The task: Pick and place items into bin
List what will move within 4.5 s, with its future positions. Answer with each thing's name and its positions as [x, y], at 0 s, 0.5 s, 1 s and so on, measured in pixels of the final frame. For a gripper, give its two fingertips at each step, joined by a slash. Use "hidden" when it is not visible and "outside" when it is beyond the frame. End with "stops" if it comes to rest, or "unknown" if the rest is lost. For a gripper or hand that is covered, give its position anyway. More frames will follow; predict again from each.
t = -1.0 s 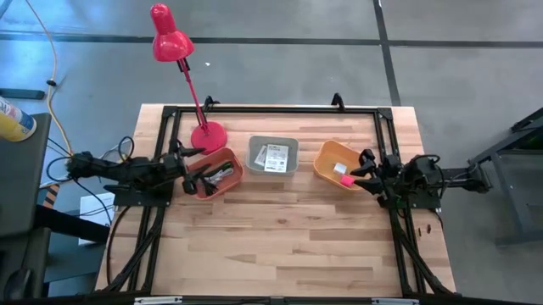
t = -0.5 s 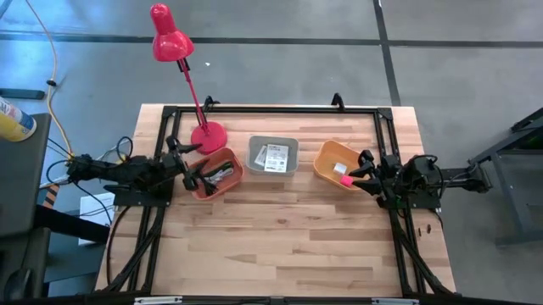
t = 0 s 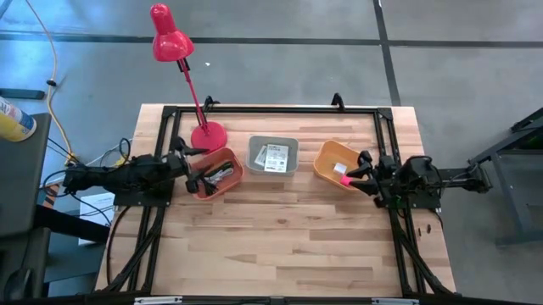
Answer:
robot's left gripper: [210, 150]/[214, 164] [214, 163]/[214, 178] [214, 169]/[214, 185] stops

